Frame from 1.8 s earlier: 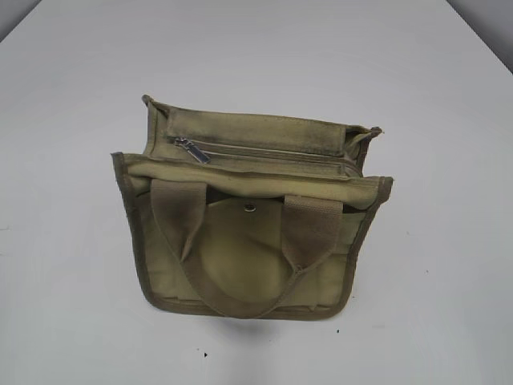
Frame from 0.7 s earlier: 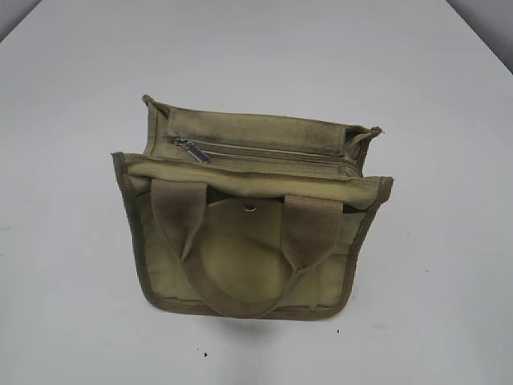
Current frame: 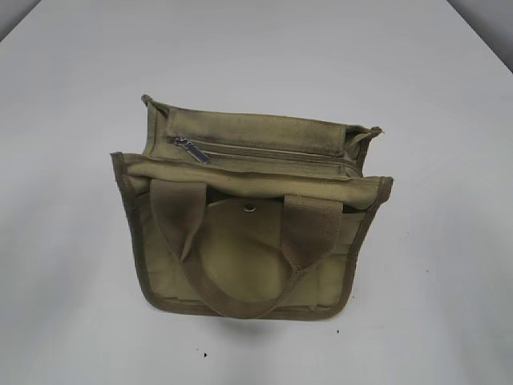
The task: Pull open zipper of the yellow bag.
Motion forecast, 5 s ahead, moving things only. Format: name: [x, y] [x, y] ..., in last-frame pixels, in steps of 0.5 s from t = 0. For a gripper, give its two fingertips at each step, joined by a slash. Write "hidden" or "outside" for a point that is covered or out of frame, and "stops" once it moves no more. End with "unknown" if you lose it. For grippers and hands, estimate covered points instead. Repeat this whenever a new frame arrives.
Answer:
robot's left gripper: outside [143, 118]/[157, 106] [180, 133]/[195, 122] [199, 111]/[200, 111] [201, 110]/[201, 110] [202, 114]/[202, 114] [215, 113]/[215, 113] [205, 112]/[206, 112] [206, 112]/[207, 112] [207, 114]/[207, 114] [205, 117]/[205, 116]
robot's right gripper: outside [391, 203]/[418, 185] [255, 123]/[278, 101] [191, 135]/[209, 110] [195, 148]/[211, 122] [212, 149]/[214, 146] [242, 136]/[244, 133] [297, 161]/[297, 161] [183, 130]/[198, 106] [196, 146]/[212, 119] [198, 147]/[204, 139]

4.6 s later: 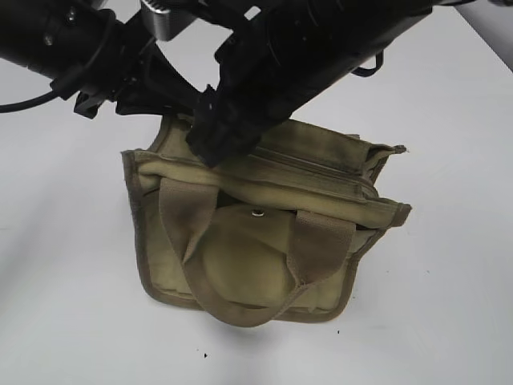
robot's left gripper: [207, 114]/[207, 114] [204, 117]/[205, 117] [206, 116]/[206, 116] [205, 116]/[206, 116] [206, 116]/[206, 116] [202, 120]/[202, 120] [201, 123]/[202, 123] [204, 120]/[204, 120] [204, 120]/[204, 120] [188, 119]/[196, 115] [47, 73]/[71, 73]
robot's right gripper: [195, 147]/[212, 121] [198, 147]/[204, 139] [256, 155]/[256, 154] [262, 160]/[263, 160] [209, 153]/[222, 133] [206, 169]/[210, 161] [226, 171]/[226, 171] [318, 177]/[318, 177] [396, 185]/[396, 185] [400, 176]/[423, 160] [468, 108]/[511, 85]

